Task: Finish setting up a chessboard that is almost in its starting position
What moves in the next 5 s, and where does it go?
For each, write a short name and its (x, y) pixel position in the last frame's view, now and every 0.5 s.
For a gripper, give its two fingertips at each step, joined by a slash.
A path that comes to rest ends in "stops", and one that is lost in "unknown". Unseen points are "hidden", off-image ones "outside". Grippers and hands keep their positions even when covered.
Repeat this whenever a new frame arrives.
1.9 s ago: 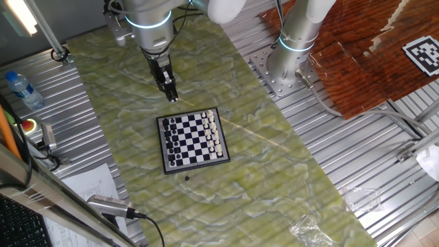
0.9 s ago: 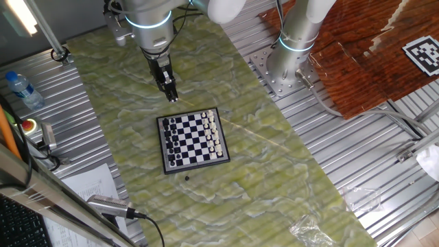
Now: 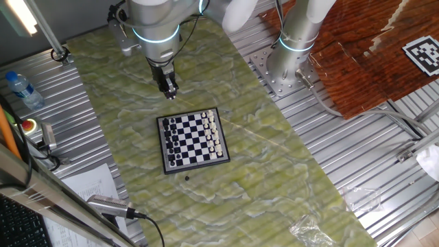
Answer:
gripper: (171, 100)/(163, 86) (168, 95)/(166, 92) (166, 96)/(166, 96) (164, 105)/(164, 105) (162, 120)/(162, 120) (160, 128)/(160, 128) (160, 129)/(160, 129) (160, 129)/(160, 129) (161, 128)/(161, 128) (160, 128)/(160, 128) (171, 143)/(171, 143)

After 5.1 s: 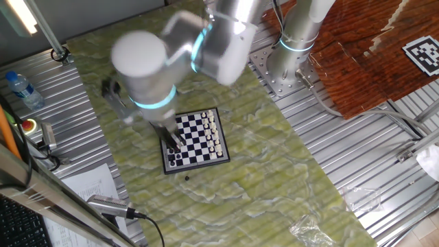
gripper: (171, 143)/(171, 143) (180, 154)/(180, 154) (181, 156)/(180, 155) (185, 171)/(181, 167) (186, 180)/(182, 176) (186, 180)/(184, 177) (186, 179)/(185, 177) (187, 182)/(184, 177) (190, 182)/(186, 178) stops

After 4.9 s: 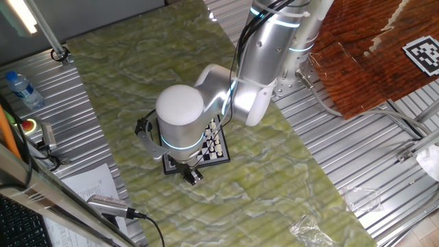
gripper: (190, 180)/(188, 178) (187, 176)/(187, 175) (185, 172)/(184, 171) (184, 167)/(183, 166) (183, 163)/(182, 162) stops

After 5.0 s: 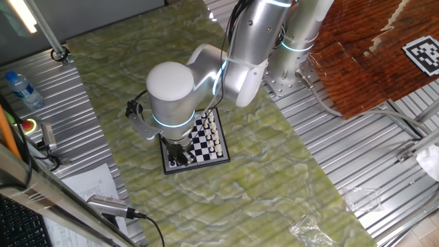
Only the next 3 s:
gripper: (181, 162)/(180, 161) (182, 163)/(180, 162) (182, 164)/(179, 160) (182, 164)/(178, 160) (183, 161)/(179, 157) (184, 156)/(184, 156) (188, 154)/(188, 154)

